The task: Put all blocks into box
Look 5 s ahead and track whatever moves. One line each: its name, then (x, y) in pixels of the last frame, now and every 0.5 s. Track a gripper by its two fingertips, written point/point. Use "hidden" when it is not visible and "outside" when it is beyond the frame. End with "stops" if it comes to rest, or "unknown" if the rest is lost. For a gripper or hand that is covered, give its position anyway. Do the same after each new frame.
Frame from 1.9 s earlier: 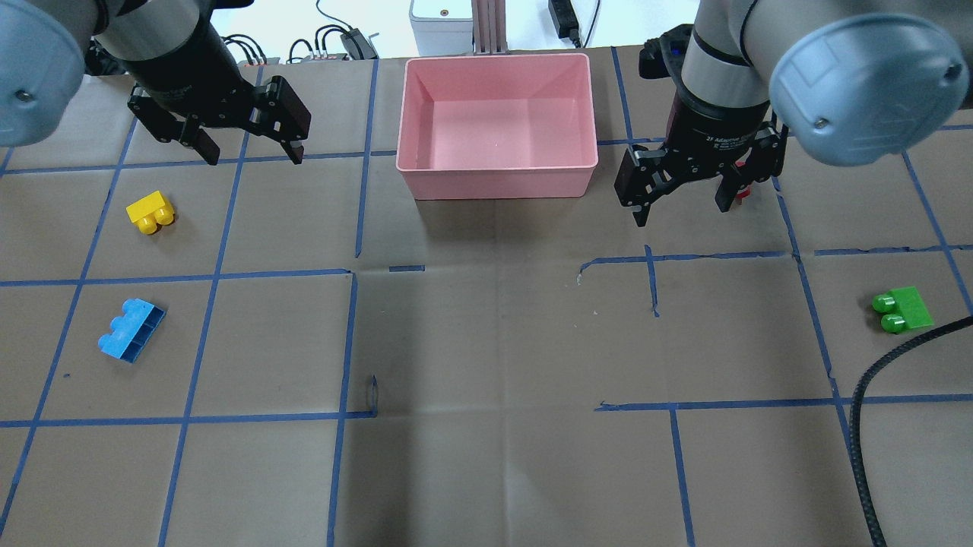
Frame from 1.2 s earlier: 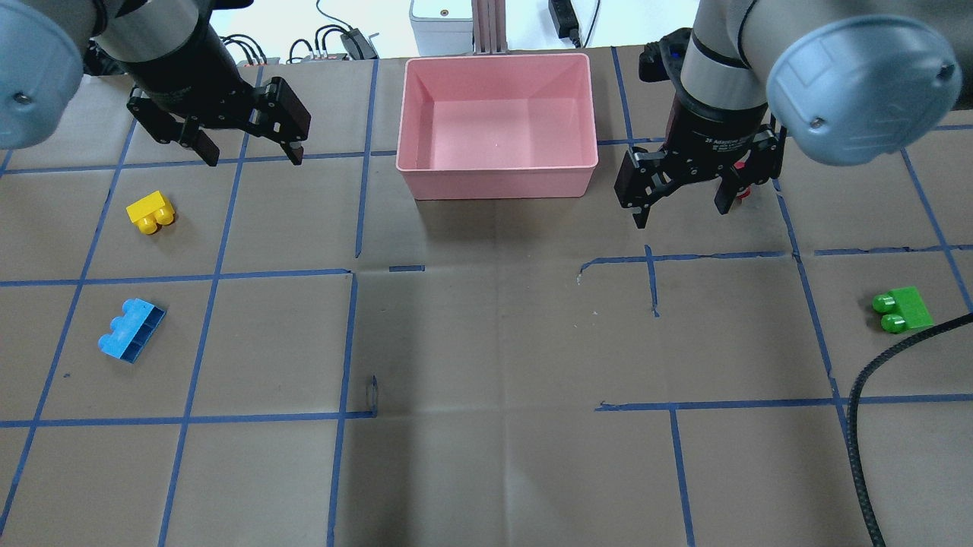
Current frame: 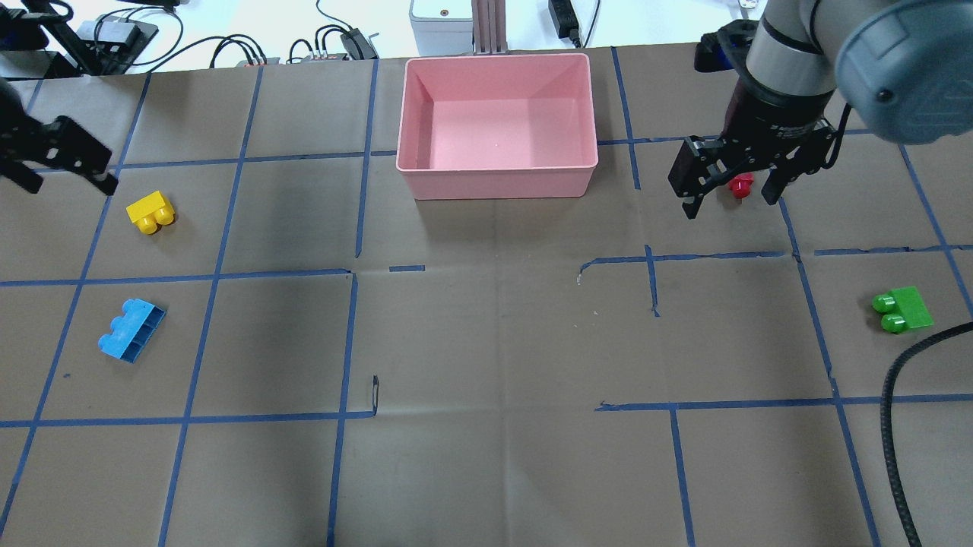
blue block: (131, 330) (131, 330) (131, 330) (131, 330) (131, 330) (131, 330) (131, 330) (127, 329) (108, 314) (61, 255) (101, 157)
green block: (902, 310) (902, 310) (902, 310) (902, 310) (902, 310) (902, 310) (902, 310) (902, 310) (903, 309) (915, 299) (937, 223)
robot's left gripper: (30, 199)/(98, 201) outside/(26, 248) (5, 236)/(50, 257) (63, 260)/(104, 280) (97, 290)/(138, 306) (119, 305)/(158, 321) (125, 307)/(162, 322) (132, 313)/(158, 324) (113, 299)/(141, 310) (65, 239)/(98, 243) (97, 149)/(135, 145)
robot's right gripper: (697, 215)/(769, 202) (798, 218)/(866, 198) (852, 230)/(915, 209) (835, 267)/(889, 251) (859, 268)/(914, 253) (883, 289)/(938, 280) (891, 301)/(946, 295) (878, 314)/(933, 308) (876, 318)/(929, 312) (896, 306)/(933, 301) (910, 234)/(949, 223)

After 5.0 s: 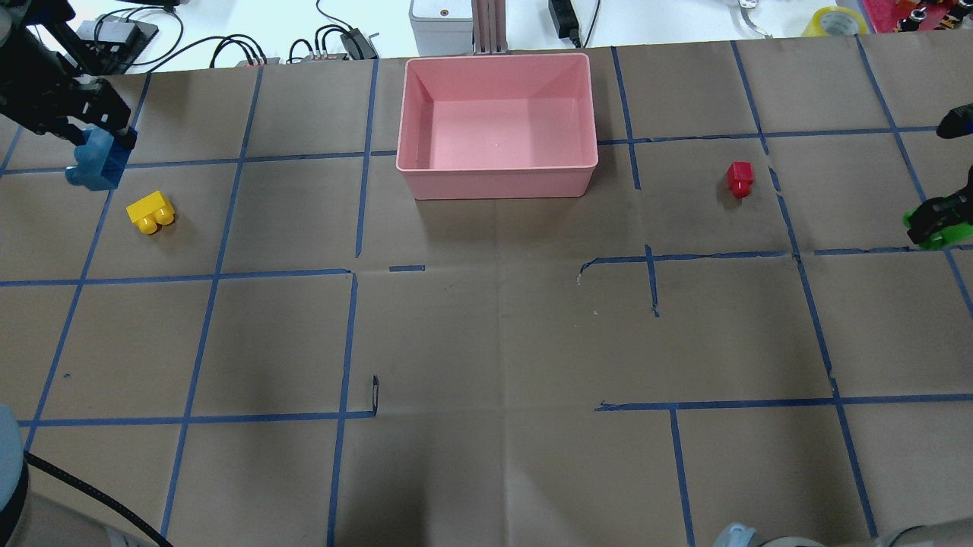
blue block: (99, 158) (213, 86) (273, 79) (287, 98) (290, 99) (308, 90) (364, 100) (420, 110) (462, 134) (468, 146) (468, 146)
green block: (940, 225) (778, 128) (629, 79) (539, 84) (518, 140) stops
robot's left gripper: (95, 150)/(134, 147) (199, 82)/(238, 74) (266, 78)/(306, 69) (271, 99)/(312, 90) (271, 101)/(313, 92) (289, 80)/(330, 71) (361, 69)/(398, 63) (426, 102)/(460, 99) (434, 109)/(471, 106) (387, 73)/(441, 65) (240, 43)/(302, 37)
robot's right gripper: (910, 235)/(950, 224) (760, 143)/(789, 126) (597, 85)/(618, 66) (524, 92)/(543, 70) (512, 104)/(541, 70) (608, 113)/(643, 88) (726, 140)/(779, 125) (735, 166)/(788, 160) (720, 173)/(769, 169) (716, 180)/(755, 178) (726, 178)/(745, 176)

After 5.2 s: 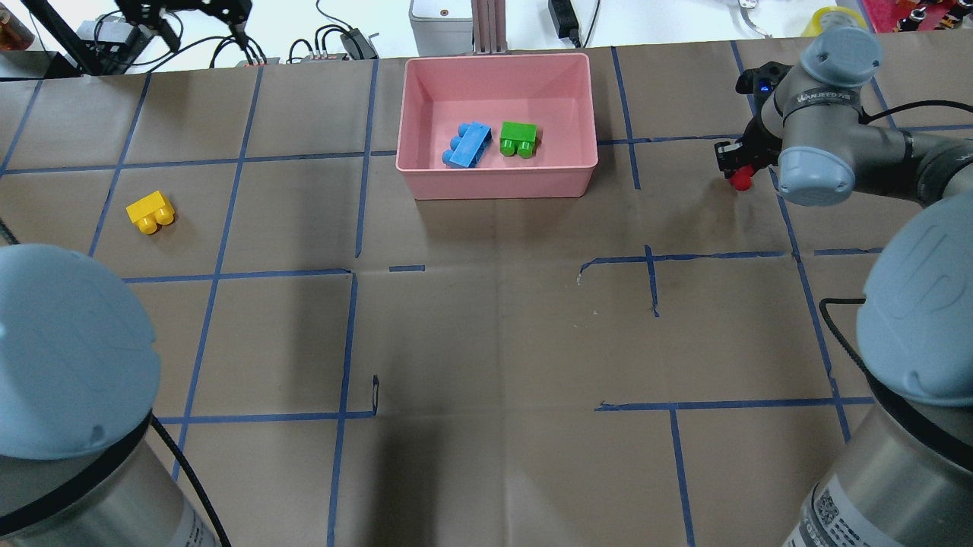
yellow block: (151, 213) (151, 213) (151, 213) (151, 213) (151, 213) (153, 213) (156, 214) (173, 175) (193, 127) (213, 78) (321, 60)
red block: (742, 172) (735, 141) (615, 70) (524, 46) (473, 121) (459, 139) (450, 147) stops
robot's left gripper: (184, 51)/(246, 48) (86, 87)/(137, 96) (62, 95)/(91, 123) (106, 133)/(127, 163) (141, 179)/(162, 208) (148, 206)/(168, 234) (154, 214)/(169, 234) (141, 198)/(156, 217) (107, 133)/(131, 150) (173, 78)/(206, 84) (332, 68)/(368, 60)
robot's right gripper: (728, 173)/(747, 171) (723, 140)/(744, 136) (591, 67)/(610, 61) (483, 53)/(498, 43) (457, 77)/(487, 55) (499, 101)/(540, 78) (583, 130)/(638, 108) (581, 192)/(658, 179) (604, 259)/(685, 247) (631, 255)/(712, 246) (630, 241)/(710, 233)

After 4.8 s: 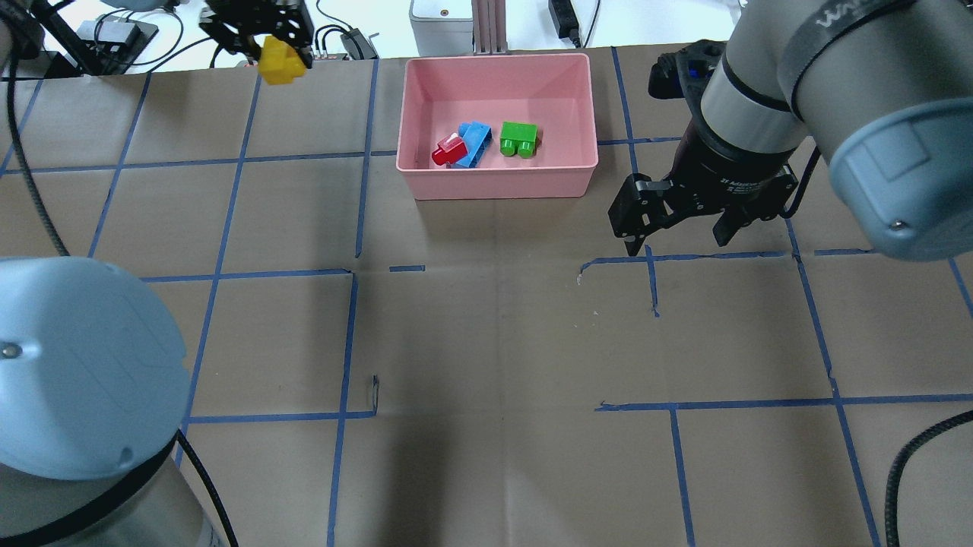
yellow block: (280, 61) (395, 59) (438, 91) (440, 101) (439, 111) stops
robot's left gripper: (274, 69)/(310, 64) (402, 77)/(436, 67) (425, 99)/(459, 90) (407, 89)/(458, 79) (325, 80)/(386, 74) (260, 128)/(329, 127) (235, 174)/(309, 175) stops
robot's right gripper: (632, 247)/(713, 239) (627, 235)/(707, 227) (623, 231)/(702, 223) (621, 224)/(699, 216) (621, 223)/(699, 215) (620, 221)/(698, 214) (620, 221)/(698, 213) (618, 214)/(696, 207) stops

